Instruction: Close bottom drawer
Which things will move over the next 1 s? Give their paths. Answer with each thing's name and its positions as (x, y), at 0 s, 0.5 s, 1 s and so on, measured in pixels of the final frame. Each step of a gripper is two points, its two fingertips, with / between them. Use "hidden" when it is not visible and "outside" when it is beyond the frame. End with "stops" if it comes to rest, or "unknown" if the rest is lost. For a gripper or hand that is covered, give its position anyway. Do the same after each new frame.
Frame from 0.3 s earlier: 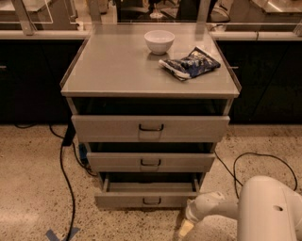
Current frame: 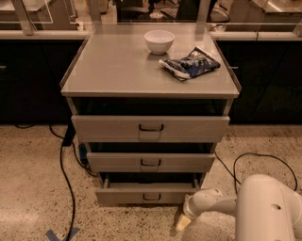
robot gripper: (177, 230)/(186, 196) (174, 223)/(185, 190) (174, 222)/(185, 190)

